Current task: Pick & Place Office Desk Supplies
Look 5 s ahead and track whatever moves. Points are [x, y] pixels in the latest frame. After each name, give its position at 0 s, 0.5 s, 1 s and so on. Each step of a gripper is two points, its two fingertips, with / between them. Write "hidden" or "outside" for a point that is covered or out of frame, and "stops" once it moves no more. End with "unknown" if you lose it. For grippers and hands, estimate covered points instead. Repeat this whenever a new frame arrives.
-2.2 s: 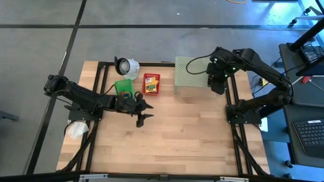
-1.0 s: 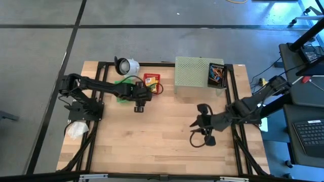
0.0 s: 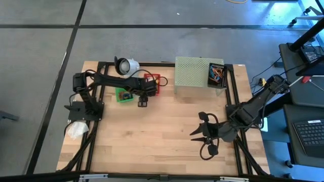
red basket with yellow multimeter: [151, 84] [152, 89] [152, 94] [166, 107] [167, 110] [168, 115] stops
robot's left gripper: [146, 91]/[146, 97] [145, 95]/[145, 98] [146, 105]/[146, 105] [158, 118]/[158, 118] [158, 120]/[158, 121] [160, 125]/[159, 125] [161, 122]/[160, 127] [160, 120]/[158, 127] [156, 107]/[157, 114] [148, 107]/[148, 115] [146, 107]/[146, 115]
robot's right gripper: [191, 140]/[190, 135] [191, 141]/[190, 136] [190, 141]/[189, 136] [188, 137]/[188, 132] [188, 137]/[187, 132] [189, 137]/[188, 133] [189, 139]/[189, 134] [189, 137]/[189, 133] [183, 134]/[184, 128] [171, 131]/[173, 126] [168, 129]/[169, 124]

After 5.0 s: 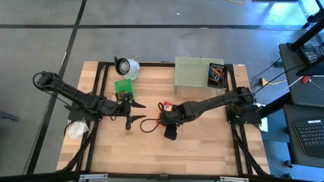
red basket with yellow multimeter: [169, 115] [169, 115] [168, 116] [167, 116] [166, 115] [172, 115] [176, 116] [179, 106] [182, 94] [188, 80] [197, 73]
robot's left gripper: [146, 107]/[146, 115] [142, 109]/[142, 117] [140, 110]/[140, 119] stops
robot's right gripper: [168, 129]/[169, 124] [168, 131]/[169, 127] [166, 132]/[168, 127] [165, 131]/[166, 128] [168, 128]/[168, 128] [172, 127]/[172, 127] [175, 128]/[175, 128] [182, 123]/[182, 123] [186, 108]/[186, 108] [190, 91]/[190, 91] [196, 86]/[196, 86]

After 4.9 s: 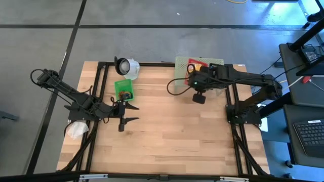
robot's left gripper: [139, 110]/[139, 118] [139, 109]/[139, 117] [139, 109]/[139, 117] [139, 109]/[139, 117] [139, 109]/[139, 117] [139, 109]/[139, 117] [139, 109]/[139, 117] [139, 108]/[139, 116] [139, 107]/[140, 114] [136, 103]/[138, 109] [125, 98]/[128, 105]
robot's right gripper: [195, 86]/[195, 86] [197, 84]/[197, 84] [197, 82]/[197, 82] [197, 84]/[197, 84] [199, 85]/[199, 85] [199, 86]/[199, 85] [199, 88]/[199, 86] [198, 89]/[200, 84] [197, 86]/[199, 80] [188, 86]/[190, 81] [189, 108]/[191, 103]

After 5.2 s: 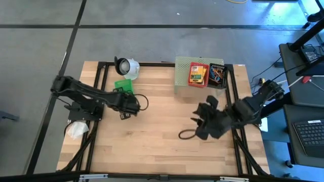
green basket with supplies: [125, 90] [125, 90] [125, 90] [125, 91] [126, 94] [137, 89] [152, 79] [158, 80] [153, 101] [158, 116] [158, 121]
robot's left gripper: [123, 99]/[125, 105] [128, 99]/[129, 105] [128, 95]/[130, 102] [128, 97]/[129, 103] [129, 102]/[129, 103] [138, 105]/[138, 106] [156, 89]/[156, 90] [160, 91]/[160, 91] [158, 113]/[158, 114] [161, 126]/[161, 127] [160, 131]/[160, 133]
robot's right gripper: [191, 117]/[193, 112] [188, 137]/[189, 131] [186, 144]/[188, 138] [186, 144]/[188, 139] [185, 144]/[187, 138] [185, 143]/[187, 137] [185, 143]/[187, 137] [188, 140]/[190, 134] [186, 139]/[188, 134] [182, 145]/[184, 140] [179, 144]/[180, 138]

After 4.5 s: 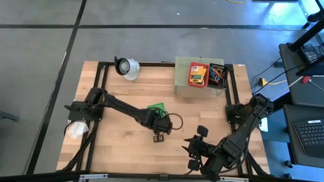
green basket with supplies: [158, 116] [158, 121] [159, 124] [159, 124] [158, 123] [158, 123] [158, 123] [158, 123] [159, 123] [158, 121] [160, 117]
robot's left gripper: [161, 126]/[161, 127] [160, 131]/[160, 133] [161, 133]/[161, 135] [162, 131]/[162, 139] [158, 123]/[158, 132] [140, 109]/[143, 118] [136, 104]/[139, 112] stops
robot's right gripper: [182, 145]/[184, 140] [179, 144]/[180, 138] [178, 147]/[180, 141] [179, 148]/[180, 142] [176, 143]/[177, 137] [163, 136]/[164, 128] [162, 140]/[162, 134] [158, 138]/[159, 131] [159, 138]/[159, 133] [160, 134]/[160, 133] [159, 129]/[159, 128]

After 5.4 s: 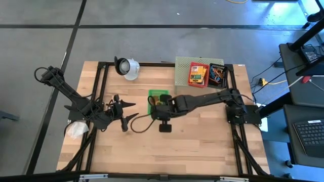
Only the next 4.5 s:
green basket with supplies: [158, 103] [164, 88] [172, 70] [177, 66] [179, 69] [180, 70] stops
robot's right gripper: [159, 116]/[159, 115] [163, 101]/[163, 100] [172, 80]/[172, 80] [176, 75]/[176, 74] [178, 80]/[178, 79] [178, 82]/[178, 81] [180, 83]/[181, 82] stops

